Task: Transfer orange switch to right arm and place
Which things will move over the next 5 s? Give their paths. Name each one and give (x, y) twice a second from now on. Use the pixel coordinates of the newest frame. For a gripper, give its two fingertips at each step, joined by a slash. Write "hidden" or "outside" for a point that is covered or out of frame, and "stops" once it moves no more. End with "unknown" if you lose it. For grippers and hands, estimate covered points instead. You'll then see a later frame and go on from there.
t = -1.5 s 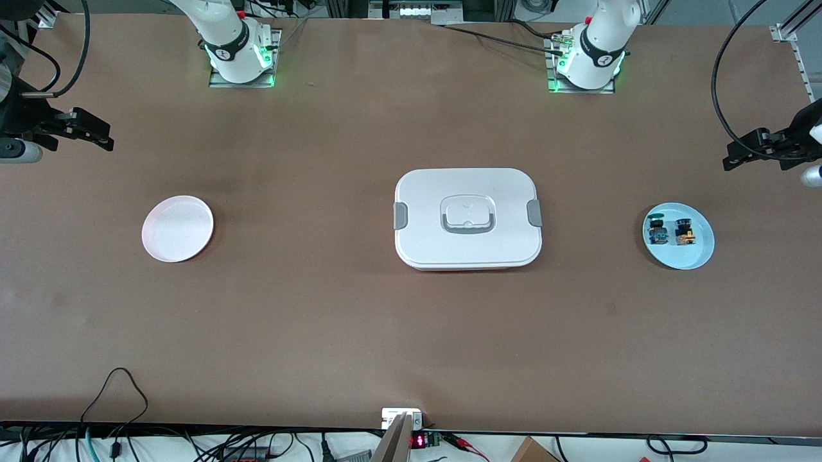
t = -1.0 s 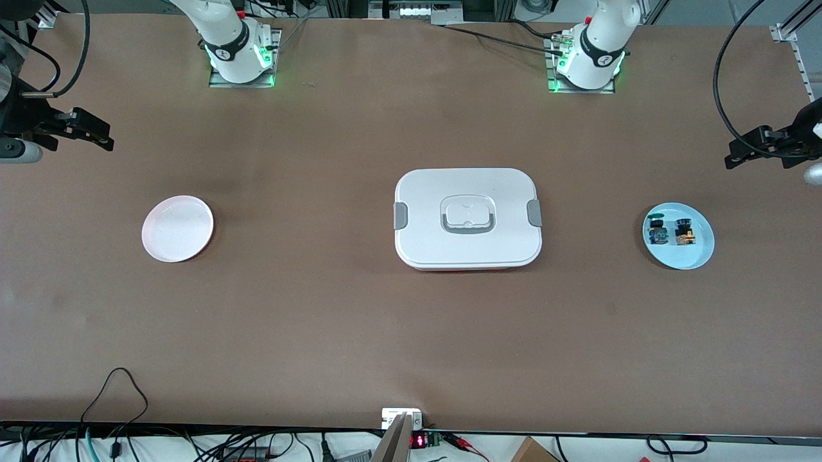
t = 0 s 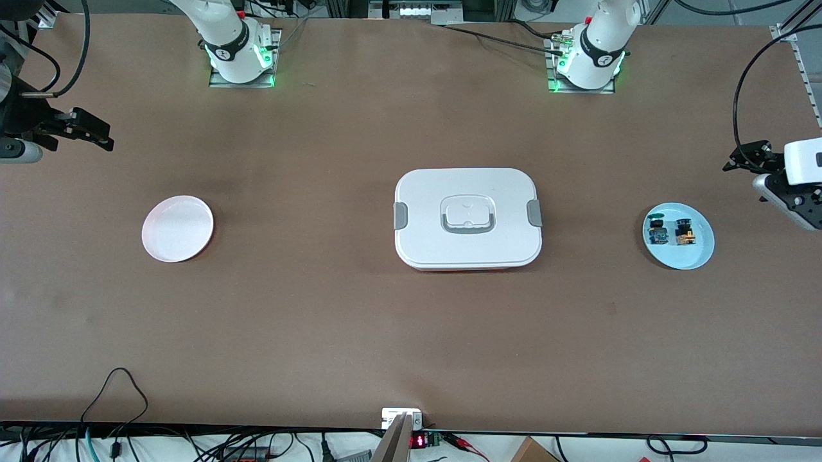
orange and black switch: (685, 231) (685, 231) (685, 231) (685, 231) (685, 231) (685, 231) (685, 231) (684, 231) (686, 232) (663, 229) (570, 217)
robot's left gripper: (726, 168)/(760, 197) (720, 187)/(737, 223) (707, 208)/(709, 244) (703, 206)/(706, 239) (697, 211)/(700, 244) (687, 214)/(692, 246) (682, 216)/(687, 247) (679, 223)/(681, 247) (685, 225)/(687, 249) (658, 215)/(658, 242) (570, 204)/(561, 232)

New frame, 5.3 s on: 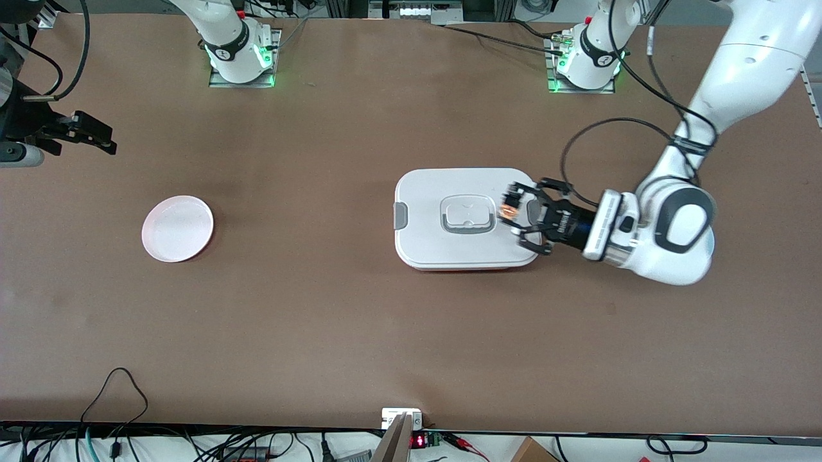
orange and black switch: (511, 204) (392, 191) (325, 181) (312, 177) (301, 173) stops
robot's left gripper: (510, 186)/(499, 218) (389, 170)/(381, 209) (321, 164)/(320, 203) (289, 152)/(291, 193) stops
robot's right gripper: (61, 151)/(111, 151) (102, 160)/(145, 156) (169, 165)/(195, 156) (227, 165)/(228, 159) (238, 167)/(219, 172) (271, 162)/(255, 169) (283, 169)/(267, 177) (296, 170)/(279, 179) (304, 167)/(290, 175) (303, 169)/(292, 174) (304, 176)/(299, 178)

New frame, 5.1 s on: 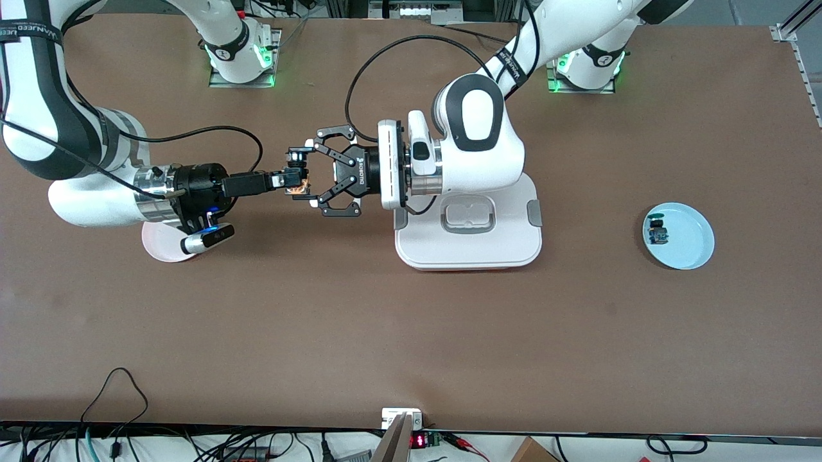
orange and black switch: (297, 172) (297, 174) (297, 175) (286, 178) (250, 173) (215, 170) (190, 172) (161, 183) (145, 204) (154, 222) (166, 225)
robot's left gripper: (289, 154)/(292, 196) (289, 154)/(292, 196) (298, 153)/(303, 209) (380, 187)/(379, 249) (546, 210)/(541, 271) (674, 237)/(679, 292) (731, 234)/(742, 283) (771, 228)/(790, 276) (760, 191)/(806, 235) (695, 133)/(750, 147) (664, 154)/(712, 157)
robot's right gripper: (304, 176)/(300, 178) (304, 176)/(300, 178) (304, 177)/(300, 178) (302, 179)/(297, 180) (260, 177)/(254, 177) (222, 167)/(219, 165) (205, 169)/(209, 163) (158, 191)/(165, 181) (138, 212)/(145, 201) (146, 230)/(152, 218) (162, 232)/(166, 220)

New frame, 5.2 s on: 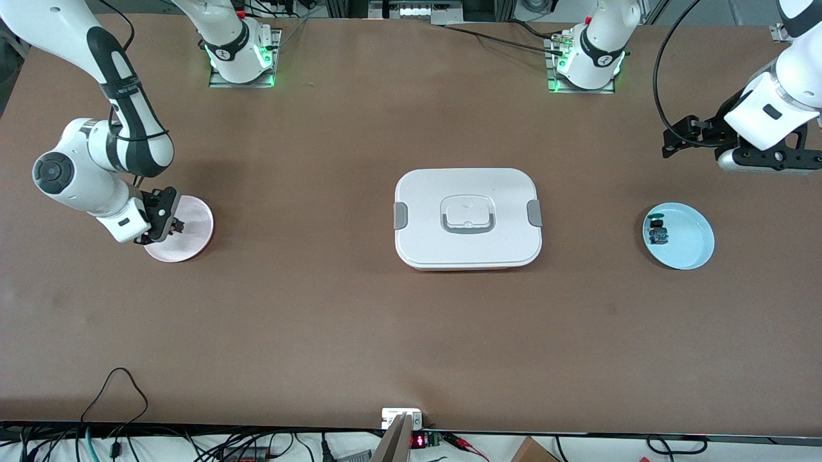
robot's left gripper: (665, 154)/(713, 156) (672, 160)/(721, 163) (671, 167)/(719, 170) (676, 173)/(725, 175) stops
robot's right gripper: (167, 233)/(171, 222) (177, 234)/(181, 223) (164, 240)/(175, 213) (132, 238)/(151, 204) (115, 230)/(146, 200) (121, 208)/(157, 191) (121, 190)/(161, 181) (38, 179)/(89, 180) (20, 167)/(73, 171) (24, 141)/(77, 144) (30, 144)/(81, 146)

